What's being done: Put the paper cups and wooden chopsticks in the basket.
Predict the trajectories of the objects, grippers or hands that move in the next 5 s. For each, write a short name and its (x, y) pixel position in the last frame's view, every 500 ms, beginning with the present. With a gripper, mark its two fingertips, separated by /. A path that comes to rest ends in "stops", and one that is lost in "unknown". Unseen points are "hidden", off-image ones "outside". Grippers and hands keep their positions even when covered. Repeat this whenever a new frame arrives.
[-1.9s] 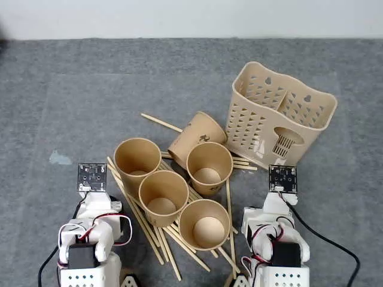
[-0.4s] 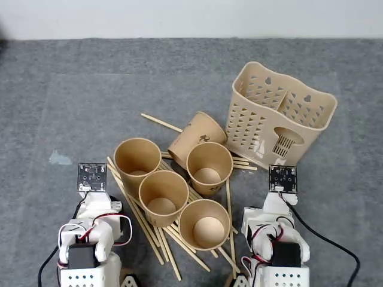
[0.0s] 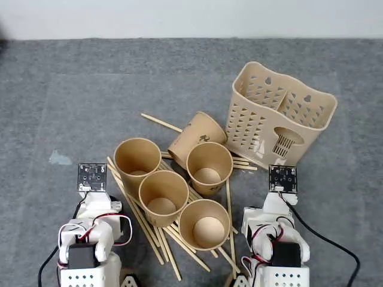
brown paper cup: (209, 168) (209, 168) (209, 168) (209, 168) (208, 167) (207, 166) (206, 165) (209, 151) (214, 127) (261, 108) (300, 104)
brown paper cup: (197, 140) (197, 140) (197, 140) (197, 140) (195, 138) (193, 136) (191, 135) (199, 144) (209, 160) (219, 172) (221, 173)
right gripper: (252, 207)/(256, 207) (252, 207)/(256, 207) (250, 195)/(254, 194) (243, 153)/(247, 152) (236, 155)/(241, 154) (230, 157)/(236, 156) (223, 160)/(230, 158) (230, 148)/(237, 146) (238, 121)/(248, 120) (286, 105)/(298, 109) (324, 108)/(336, 112)

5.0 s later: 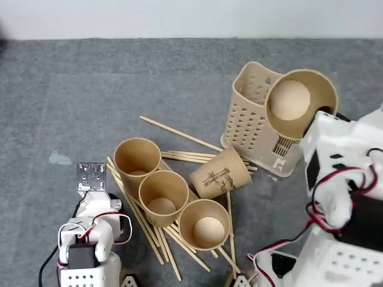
brown paper cup: (300, 104) (302, 96) (318, 94) (314, 98) (308, 100) (305, 107) (303, 111) stops
brown paper cup: (221, 173) (214, 163) stops
brown paper cup: (163, 198) (163, 198) (163, 198) (163, 198) (163, 198) (163, 198) (163, 198) (163, 198) (163, 198) (163, 198) (168, 205)
brown paper cup: (205, 225) (205, 225) (205, 225) (205, 225) (205, 225) (205, 225) (205, 225) (205, 225) (205, 225) (205, 225) (200, 246)
left gripper: (103, 192)/(107, 192) (103, 192)/(107, 192) (98, 192)/(102, 192) (87, 173)/(90, 172) (77, 157)/(80, 156) (74, 148)/(93, 145) (77, 144)/(105, 142) (89, 150)/(116, 149) (99, 153)/(121, 155) (114, 154)/(124, 156) (129, 155)/(135, 157)
right gripper: (324, 108)/(336, 112) (323, 100)/(335, 105) (337, 97)/(348, 103) (329, 97)/(344, 102) (319, 93)/(341, 98) (316, 100)/(337, 104) (307, 113)/(325, 116) (287, 136)/(301, 137) (273, 167)/(280, 167) (262, 186)/(267, 186) (262, 188)/(267, 188)

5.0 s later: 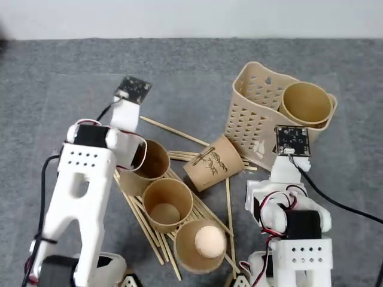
brown paper cup: (144, 167) (151, 131) (201, 109) (272, 92) (286, 94) (301, 95) (303, 96) (305, 97) (308, 98) (304, 106) (304, 106)
brown paper cup: (200, 246) (201, 270) stops
left gripper: (129, 155)/(135, 157) (126, 124)/(133, 125) (170, 93)/(178, 95) (244, 72)/(251, 75) (261, 75)/(268, 79) (278, 78)/(285, 82) (288, 70)/(301, 77) (297, 62)/(317, 72) (307, 54)/(333, 66) (303, 52)/(329, 65) (217, 41)/(224, 42)
right gripper: (262, 188)/(267, 188) (260, 194)/(265, 194) (256, 198)/(261, 198) (255, 200)/(260, 200) (253, 202)/(257, 202) (250, 204)/(255, 204) stops

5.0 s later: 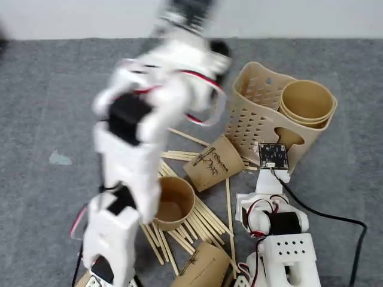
brown paper cup: (170, 203) (170, 203) (170, 203) (170, 203) (170, 203) (170, 203) (170, 203) (166, 199) (229, 141) (292, 84) (298, 87)
left gripper: (217, 41)/(224, 42) (151, 56)/(157, 57) (116, 96)/(120, 97) (101, 140)/(104, 140) (95, 159)/(99, 159) (97, 167)/(101, 167) stops
right gripper: (250, 204)/(255, 204) (250, 204)/(255, 204) (251, 198)/(255, 198) (240, 187)/(246, 184) (212, 185)/(224, 178) (178, 190)/(197, 177) (177, 189)/(185, 181) (175, 181)/(181, 176) (244, 136)/(251, 135) (312, 91)/(322, 93) (315, 85)/(326, 88)

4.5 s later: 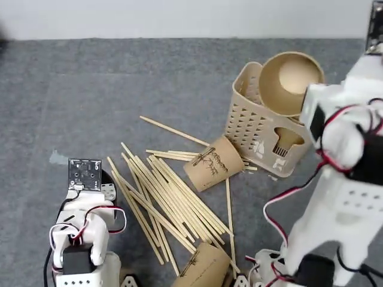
brown paper cup: (213, 163) (213, 163) (213, 163) (213, 163) (213, 163) (213, 163) (213, 163) (213, 163) (213, 163) (211, 163) (200, 163)
brown paper cup: (292, 84) (298, 87) (304, 91) (309, 95) (307, 100) (306, 104) stops
left gripper: (97, 168)/(101, 168) (97, 168)/(101, 168) (97, 168)/(101, 168) (97, 168)/(101, 168) (97, 168)/(101, 168) (94, 169)/(98, 169) (82, 172)/(86, 172) stops
right gripper: (312, 91)/(322, 93) (315, 85)/(326, 88) (317, 79)/(331, 83) (315, 80)/(330, 84) (293, 108)/(309, 110) (267, 136)/(284, 136) (228, 165)/(245, 158) (210, 178)/(233, 167) (217, 170)/(239, 160) (220, 164)/(242, 156) (207, 170)/(228, 159)

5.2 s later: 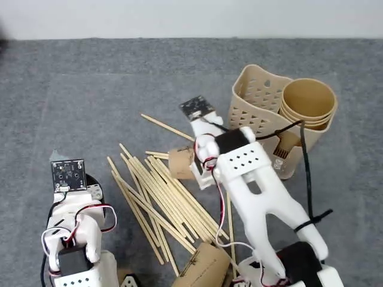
brown paper cup: (195, 163) (194, 164) (193, 165) (193, 165) (194, 165) (198, 165) (194, 165) (194, 154) (194, 143) (219, 128) (282, 104)
right gripper: (202, 172)/(223, 161) (202, 169)/(224, 158) (201, 165)/(224, 155) (201, 162)/(224, 154) (204, 161)/(228, 155) (213, 160)/(236, 155) (213, 161)/(232, 156) (205, 157)/(220, 152) (197, 153)/(208, 148) (215, 141)/(224, 137) (272, 118)/(281, 115)

